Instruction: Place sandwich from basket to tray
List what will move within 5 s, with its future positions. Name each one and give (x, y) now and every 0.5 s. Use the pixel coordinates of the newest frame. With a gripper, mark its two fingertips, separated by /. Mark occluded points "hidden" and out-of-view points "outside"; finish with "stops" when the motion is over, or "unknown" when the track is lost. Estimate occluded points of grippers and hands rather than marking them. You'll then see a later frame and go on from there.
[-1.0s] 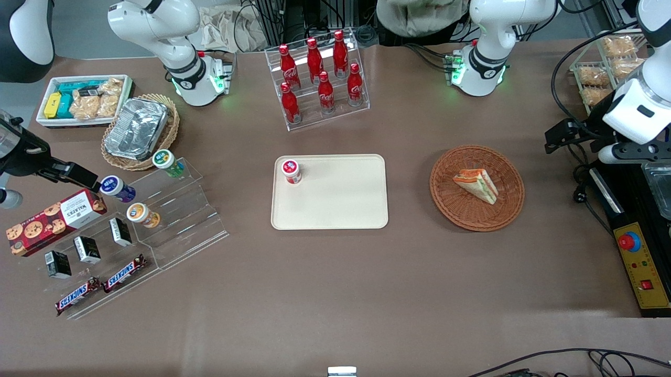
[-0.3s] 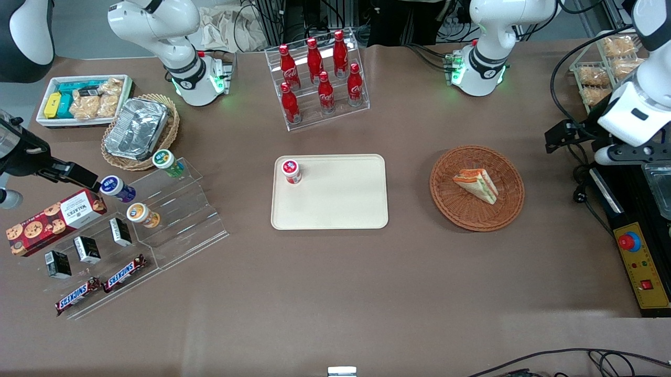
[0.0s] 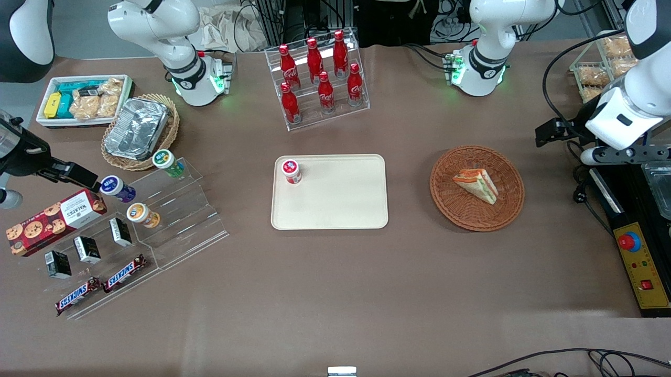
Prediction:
triangular sandwich: (477, 185) (477, 185) (477, 185) (477, 185) (477, 185) (479, 184) (485, 182) (489, 179) (486, 170) (483, 162) (478, 155)
gripper: (538, 144)/(577, 142) (542, 142)/(578, 138) (517, 150)/(548, 142) (490, 166)/(511, 149) (477, 182)/(492, 163) (472, 188)/(486, 168) (472, 188)/(480, 178) (487, 177)/(491, 171) (511, 162)/(514, 158) (509, 152)/(514, 149) (474, 143)/(480, 141)

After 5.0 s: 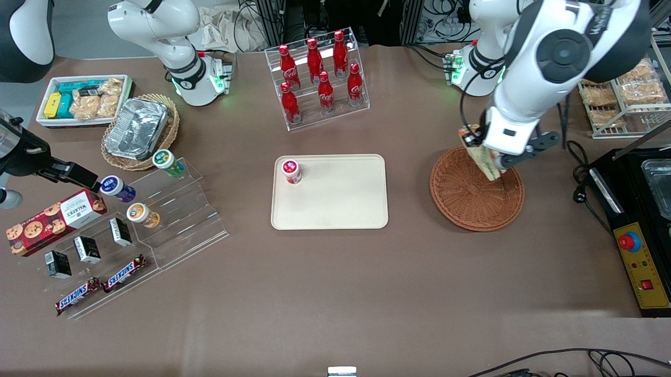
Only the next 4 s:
triangular sandwich: (480, 154) (443, 169) (406, 183) (380, 195) (373, 198) stops
gripper: (476, 144)/(482, 141) (443, 150)/(448, 148) (398, 171)/(404, 170) (367, 178)/(372, 178) (368, 183)/(373, 183) (362, 185)/(381, 185) (398, 189)/(429, 185) (466, 173)/(501, 164) (498, 171)/(535, 160)

